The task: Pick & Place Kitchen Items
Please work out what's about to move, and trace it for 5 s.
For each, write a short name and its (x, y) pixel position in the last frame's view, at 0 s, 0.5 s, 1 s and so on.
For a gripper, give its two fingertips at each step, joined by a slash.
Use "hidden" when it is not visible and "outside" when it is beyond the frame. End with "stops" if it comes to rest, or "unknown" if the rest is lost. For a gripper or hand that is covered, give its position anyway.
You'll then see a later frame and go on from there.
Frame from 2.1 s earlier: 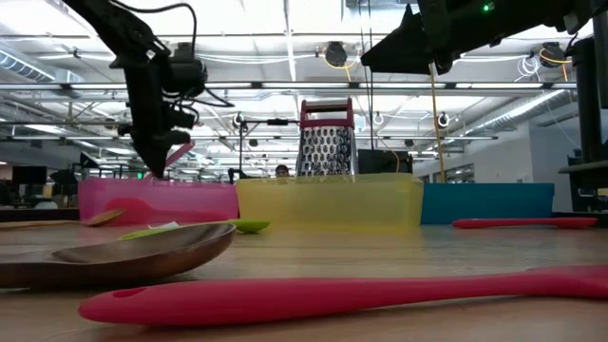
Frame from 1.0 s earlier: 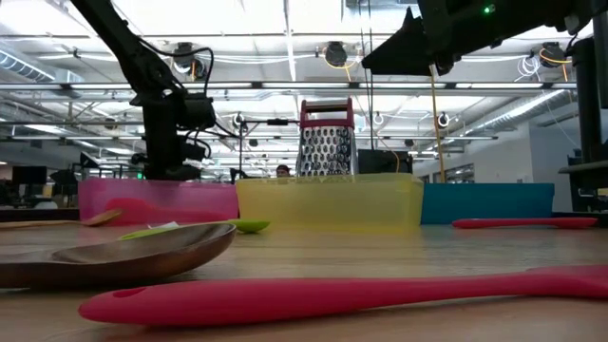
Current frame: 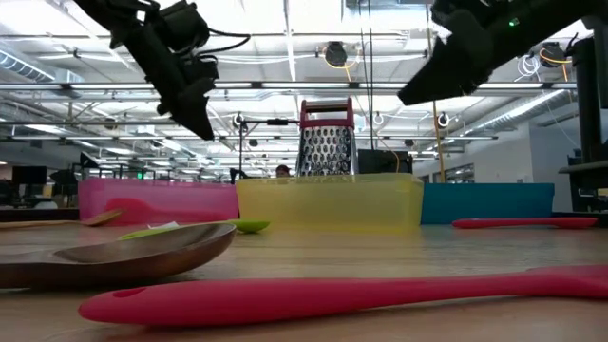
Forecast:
red silicone spoon: (525, 222) (525, 222) (525, 222) (525, 222) (527, 223) (528, 221) (522, 198) (489, 172) (462, 164) (439, 161) hidden
robot's left gripper: (209, 139)/(212, 138) (218, 134)/(220, 133) (224, 129)/(226, 129) (224, 129)/(226, 128) (224, 129)/(226, 128) (224, 129)/(226, 128) (224, 129)/(226, 128) (224, 129)/(226, 128) (225, 128)/(228, 127) stops
robot's right gripper: (398, 97)/(403, 102) (490, 164)/(481, 163) (506, 186)/(502, 184) (512, 216)/(510, 210) (516, 227)/(516, 223) (505, 222)/(505, 221) (492, 196)/(493, 197) (465, 160)/(465, 161) (428, 133)/(429, 133) (426, 156)/(427, 155) (447, 191)/(448, 190)

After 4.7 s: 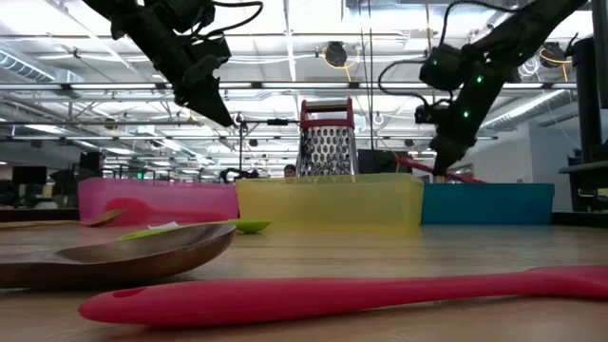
robot's left gripper: (229, 125)/(231, 124) (229, 125)/(231, 124) (229, 125)/(231, 124) (229, 125)/(231, 124) (229, 125)/(231, 124) (229, 125)/(231, 124) (229, 125)/(231, 124) (229, 125)/(231, 124) (229, 125)/(231, 124) (231, 122)/(233, 121) (235, 116)/(236, 113)
robot's right gripper: (436, 173)/(437, 171) (449, 199)/(450, 198) (452, 212)/(453, 210) (452, 212)/(453, 210) (451, 213)/(454, 209) (445, 207)/(450, 203) (430, 170)/(435, 168) (413, 133)/(413, 135) (397, 58)/(387, 70) (396, 0)/(372, 26) (409, 12)/(373, 52)

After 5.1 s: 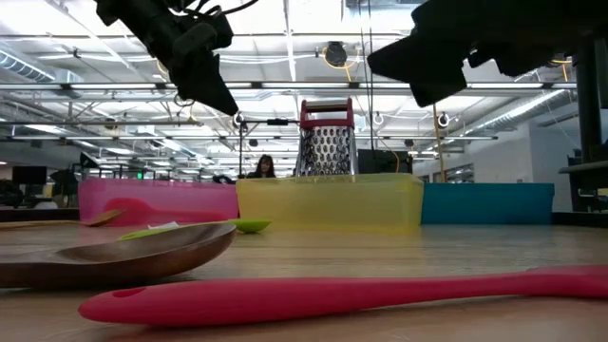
red silicone spatula: (353, 294) (353, 294) (353, 294) (354, 291) (355, 286) (358, 281) (369, 268) (377, 165) (364, 96) (347, 63) (346, 65)
robot's left gripper: (235, 114)/(236, 111) (237, 105)/(238, 101) (234, 97)/(235, 91) (236, 80)/(236, 72) (236, 56)/(234, 45) (209, 41)/(200, 21) (234, 50)/(226, 32) (248, 64)/(231, 27) (260, 66)/(247, 14) (268, 100)/(258, 56) (282, 85)/(275, 41)
robot's right gripper: (411, 16)/(372, 60) (386, 126)/(340, 157) (379, 324)/(322, 285) outside/(316, 326) (316, 335)/(309, 327) (302, 276)/(296, 270) (302, 268)/(296, 262) (324, 150)/(318, 149) (301, 94)/(298, 93) (292, 58)/(291, 57) (296, 68)/(295, 67)

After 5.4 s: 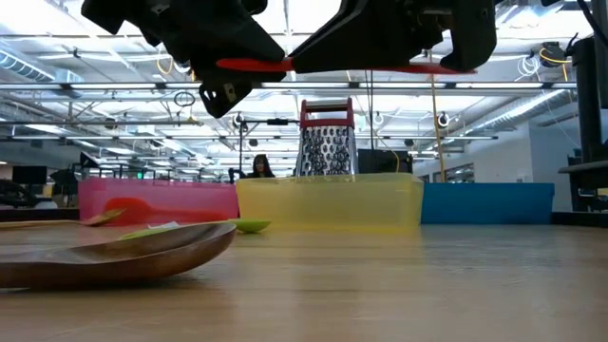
red silicone spatula: (346, 66) (352, 68) (344, 93) (329, 106) (274, 109) (223, 122) (187, 143) (160, 172) (154, 195) (155, 202) (155, 206)
robot's left gripper: (279, 73)/(276, 56) (279, 72)/(278, 64) (281, 97)/(282, 92) (288, 104)/(289, 100) (240, 103)/(241, 100) (183, 121)/(185, 121) (156, 137)/(158, 137) (135, 153)/(137, 155) (131, 185)/(133, 187) stops
robot's right gripper: (293, 66)/(291, 64) (293, 67)/(290, 64) (302, 57)/(295, 53) (313, 46)/(306, 41) (315, 51)/(308, 45) stops

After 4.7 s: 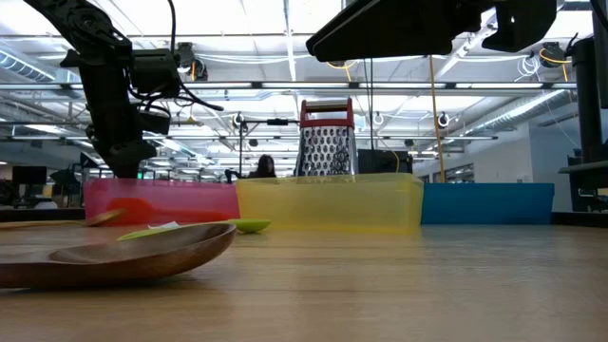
gold metal spoon: (59, 221) (59, 221) (59, 221) (59, 221) (59, 221) (59, 221) (62, 222) (99, 202) (157, 167) (192, 107) (213, 88)
robot's left gripper: (127, 184)/(133, 189) (136, 171)/(143, 175) (115, 158)/(120, 157) (66, 162)/(68, 160) (56, 172)/(53, 172) (19, 221)/(15, 226) (25, 234)/(23, 237) (82, 215)/(83, 215) (167, 165)/(168, 164) (205, 102)/(206, 101) (219, 60)/(219, 59)
robot's right gripper: (315, 52)/(309, 49) (315, 51)/(310, 50) (315, 51)/(310, 50) (315, 51)/(310, 50) (315, 51)/(310, 50) (314, 50)/(310, 50) (314, 48)/(309, 48) (310, 49)/(308, 53) (284, 98)/(292, 106) (253, 94)/(265, 103) (232, 57)/(240, 71)

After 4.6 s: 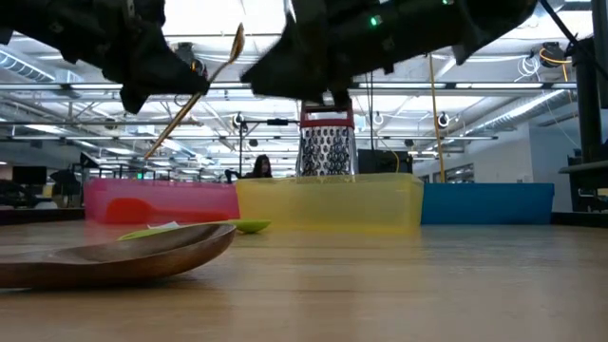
gold metal spoon: (198, 95) (217, 86) (237, 78) (242, 77) (246, 82) (250, 88) (310, 78) (390, 85) (429, 132) hidden hidden
robot's left gripper: (208, 90)/(208, 88) (225, 64)/(225, 63) (243, 67)/(243, 66) (249, 65)/(249, 64) (248, 67)/(249, 61) (243, 83)/(244, 75) (239, 97)/(240, 90) stops
robot's right gripper: (245, 81)/(255, 92) (231, 55)/(238, 70) (230, 53)/(237, 68) (233, 57)/(235, 61) (234, 60)/(235, 61) (237, 66)/(237, 68) (285, 71)/(285, 72) (376, 72)/(376, 72) (424, 128)/(424, 128) (445, 177)/(446, 177) (469, 203)/(469, 201)

